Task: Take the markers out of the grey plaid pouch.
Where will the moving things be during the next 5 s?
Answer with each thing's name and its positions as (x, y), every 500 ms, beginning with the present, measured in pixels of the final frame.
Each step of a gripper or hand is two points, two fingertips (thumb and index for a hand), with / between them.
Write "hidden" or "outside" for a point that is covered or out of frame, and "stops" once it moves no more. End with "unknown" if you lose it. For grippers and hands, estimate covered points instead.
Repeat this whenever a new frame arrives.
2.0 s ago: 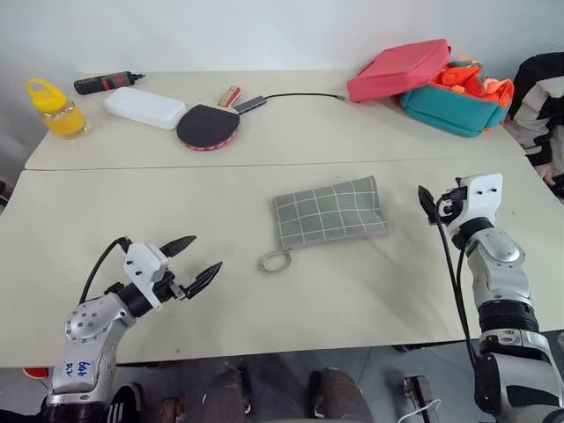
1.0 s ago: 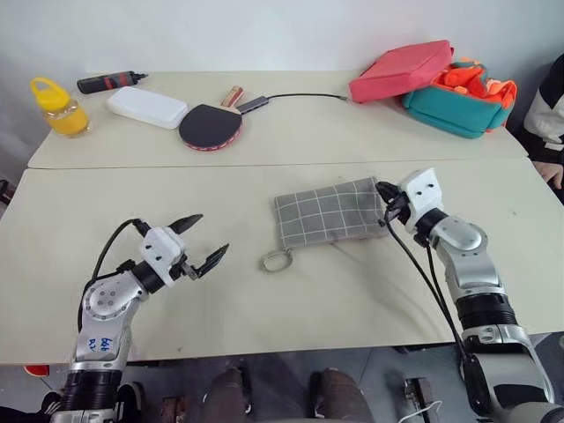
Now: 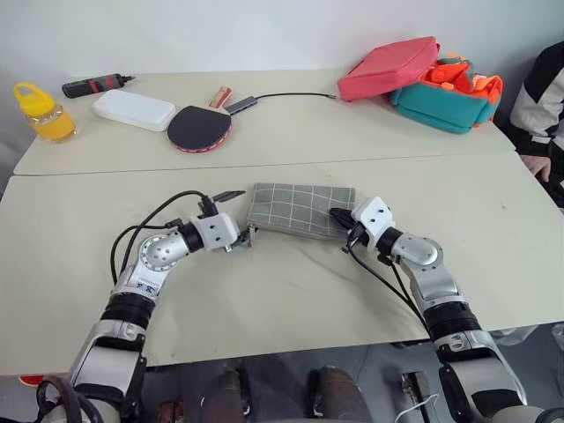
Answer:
grey plaid pouch: (301, 211) (306, 209) (308, 207) (311, 204) (312, 202) (311, 197) (307, 195) (307, 196) (297, 209) (295, 215) (295, 217)
left gripper: (246, 191)/(256, 224) (263, 201)/(265, 220) (272, 206)/(270, 216) (274, 208)/(273, 218) (272, 202)/(275, 216) (264, 188)/(274, 212) (239, 184)/(252, 209) (232, 192)/(246, 218) (244, 203)/(255, 229) (247, 215)/(256, 242) (252, 217)/(259, 245)
right gripper: (330, 209)/(331, 215) (331, 209)/(333, 216) (327, 203)/(325, 217) (320, 197)/(314, 223) (319, 202)/(320, 223) (327, 197)/(332, 208) (328, 196)/(332, 206) (329, 196)/(333, 207) (324, 206)/(327, 215) (321, 210)/(325, 219) (319, 212)/(325, 222)
bystander's hand: (548, 161)/(546, 182) (554, 165)/(552, 185) (558, 167)/(555, 188) stops

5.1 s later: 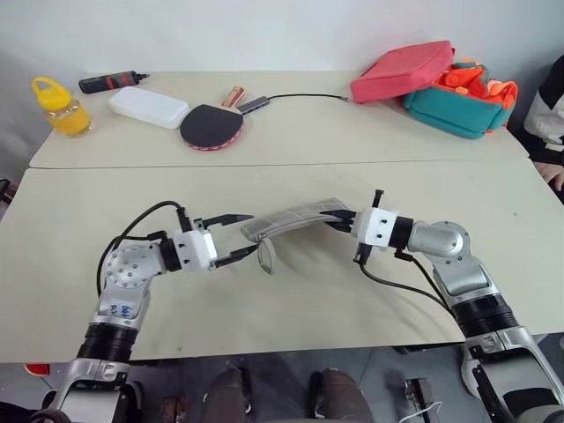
grey plaid pouch: (295, 218) (294, 217) (290, 211) (289, 204) (287, 206) (285, 207) (281, 210) (282, 211) (289, 211) (301, 216) (310, 213)
left gripper: (254, 217)/(260, 244) (265, 222)/(263, 237) (266, 223)/(263, 230) (269, 223)/(264, 233) (259, 220)/(255, 229) (250, 217)/(245, 226) (235, 215)/(234, 224) (232, 215)/(236, 223) (241, 217)/(246, 225) (256, 222)/(260, 232) (266, 223)/(271, 233)
right gripper: (319, 212)/(324, 222) (318, 212)/(323, 222) (326, 206)/(325, 220) (328, 208)/(319, 228) (337, 209)/(332, 223) (347, 211)/(345, 217) (364, 210)/(363, 218) (347, 209)/(343, 221) (299, 206)/(300, 211) (288, 213)/(286, 226) (303, 196)/(299, 229)

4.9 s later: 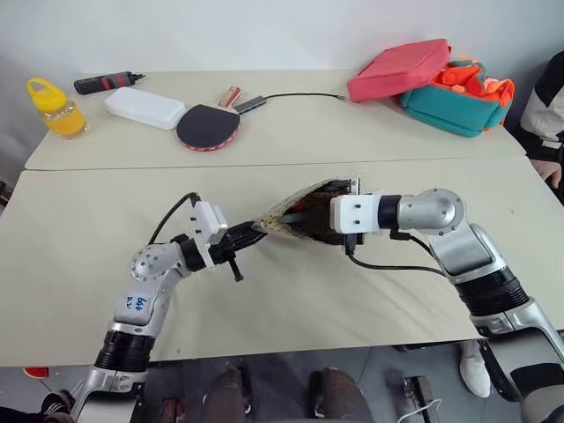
grey plaid pouch: (308, 211) (316, 218) (320, 222) (317, 222) (302, 216) (289, 208) (286, 207) (293, 210) (299, 212) (307, 217) (307, 221)
green highlighter: (308, 218) hidden hidden hidden (305, 199) (333, 157) (388, 200) (385, 203) (383, 205) (381, 207) hidden
left gripper: (263, 222)/(268, 233) (278, 227)/(282, 235) (284, 231)/(289, 239) (279, 230)/(284, 238) (263, 220)/(269, 224) (246, 218)/(252, 220) (244, 218)/(250, 221) (252, 220)/(258, 223) (260, 221)/(267, 225) (272, 226)/(279, 229) (272, 229)/(279, 232)
right gripper: (304, 192)/(300, 229) (301, 212)/(297, 229) (298, 223)/(296, 230) (295, 223)/(293, 229) (298, 193)/(298, 205) (337, 150)/(331, 165) (381, 196)/(379, 204) (362, 198)/(361, 206) (344, 199)/(342, 208) (319, 204)/(319, 213) (305, 214)/(306, 224)

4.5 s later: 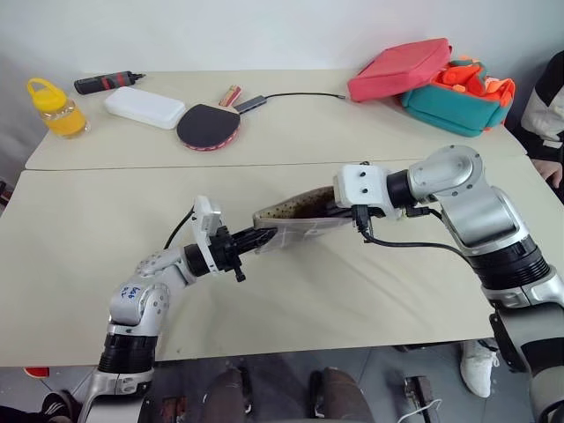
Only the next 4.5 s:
grey plaid pouch: (307, 217) (307, 221) (308, 226) (305, 221) (299, 213) (293, 204) (238, 184) (175, 156) (209, 187) (212, 191)
black marker with red cap: hidden hidden hidden hidden hidden (313, 182) (347, 189) (382, 200) (368, 231) (355, 232)
left gripper: (272, 226)/(279, 229) (272, 229)/(279, 232) (272, 232)/(279, 236) (267, 227)/(273, 230) (258, 216)/(264, 220) (249, 206)/(256, 210) (190, 176)/(195, 181) (127, 143)/(131, 152) (188, 207)/(192, 220) (183, 200)/(207, 232)
right gripper: (319, 204)/(319, 213) (305, 214)/(306, 224) (290, 224)/(293, 236) (294, 214)/(296, 226) (306, 194)/(306, 206) (319, 174)/(317, 187) (343, 182)/(343, 195) (372, 194)/(371, 206) (364, 222)/(363, 236) (352, 211)/(347, 246)

